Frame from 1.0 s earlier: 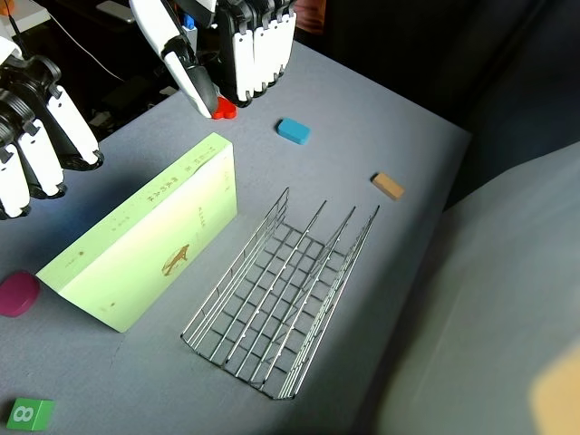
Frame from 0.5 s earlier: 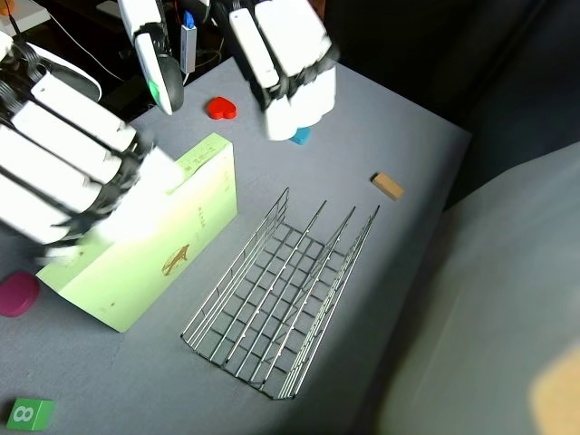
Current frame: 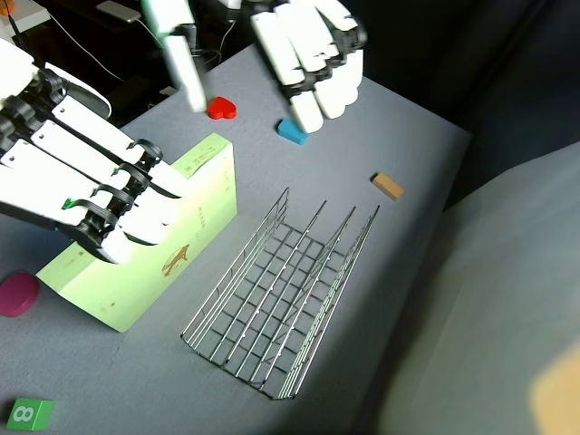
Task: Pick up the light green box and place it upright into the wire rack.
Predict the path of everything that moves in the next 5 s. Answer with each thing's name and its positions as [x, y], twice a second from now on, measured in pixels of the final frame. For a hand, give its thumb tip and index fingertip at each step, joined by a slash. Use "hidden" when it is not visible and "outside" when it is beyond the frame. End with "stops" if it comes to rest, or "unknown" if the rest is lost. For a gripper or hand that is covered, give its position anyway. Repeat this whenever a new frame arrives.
light green box: [151, 234] [151, 234] [151, 234] [151, 234] [151, 234] [148, 234] [143, 228] [142, 213] [175, 198] [213, 204] [224, 224]
left robot hand: [108, 115]/[188, 190] [127, 140]/[210, 188] [138, 154]/[223, 181] [146, 169]/[235, 195] [149, 175]/[227, 194] [154, 183]/[209, 198] [152, 180]/[200, 196] [147, 152]/[208, 167] [186, 128]/[253, 133] [229, 137]/[296, 135] [242, 166]/[303, 168]
right robot hand: [199, 111]/[312, 130] [264, 106]/[362, 120] [283, 108]/[373, 122] [297, 103]/[384, 116] [306, 95]/[391, 106] [306, 93]/[389, 106] [303, 95]/[386, 108] [302, 94]/[385, 109] stops

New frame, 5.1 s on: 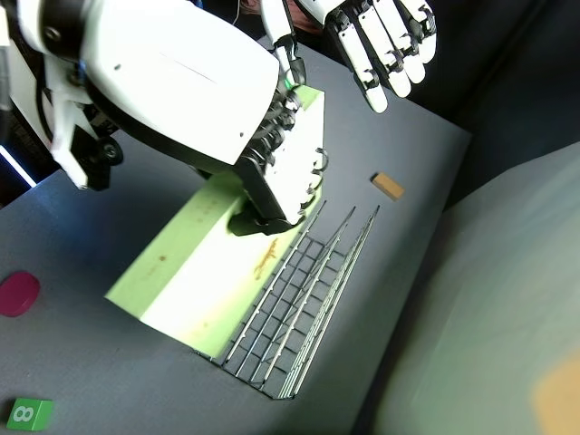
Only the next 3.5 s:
light green box: [227, 228] [240, 237] [244, 248] [248, 259] [249, 261] stops
left robot hand: [245, 172]/[304, 174] [252, 181]/[306, 188] [254, 196]/[305, 203] [256, 211]/[305, 217] [254, 213]/[308, 220] [243, 206]/[322, 219] [215, 193]/[323, 205] [150, 186]/[260, 204]
right robot hand: [299, 95]/[381, 111] [295, 99]/[373, 115] [292, 99]/[371, 116] [290, 100]/[369, 118] [279, 107]/[357, 128] [264, 114]/[342, 138] [255, 118]/[331, 145] [237, 128]/[315, 159]

